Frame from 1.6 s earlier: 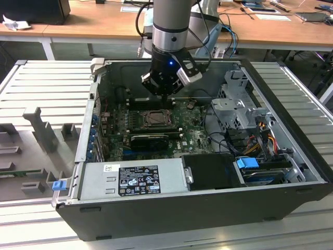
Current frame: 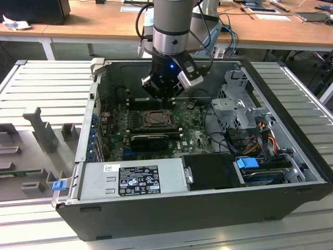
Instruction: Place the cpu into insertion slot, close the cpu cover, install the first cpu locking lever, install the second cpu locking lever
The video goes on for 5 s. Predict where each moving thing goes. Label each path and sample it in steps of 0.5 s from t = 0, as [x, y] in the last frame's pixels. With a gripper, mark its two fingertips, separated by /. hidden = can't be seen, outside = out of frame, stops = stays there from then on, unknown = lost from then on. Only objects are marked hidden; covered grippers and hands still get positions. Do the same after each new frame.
metal CPU locking lever: [158, 121] [158, 121] [158, 121] [158, 121] [157, 123] [157, 126] stops
gripper: [164, 108]/[164, 108] [164, 111]/[164, 111] [164, 116]/[164, 116] [163, 121]/[163, 121] [151, 123]/[151, 123] [150, 126]/[150, 126] [148, 129]/[148, 129] [147, 129]/[147, 129] [146, 128]/[146, 128] [144, 129]/[144, 129] [142, 128]/[142, 128]

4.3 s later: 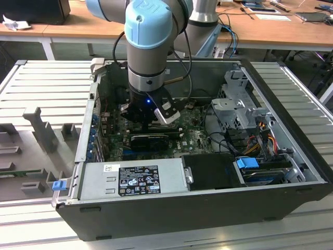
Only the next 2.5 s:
gripper: [145, 129]/[145, 129] [142, 128]/[142, 128] [142, 128]/[142, 128] [142, 128]/[141, 128] [142, 123]/[141, 123] [142, 118]/[141, 118]

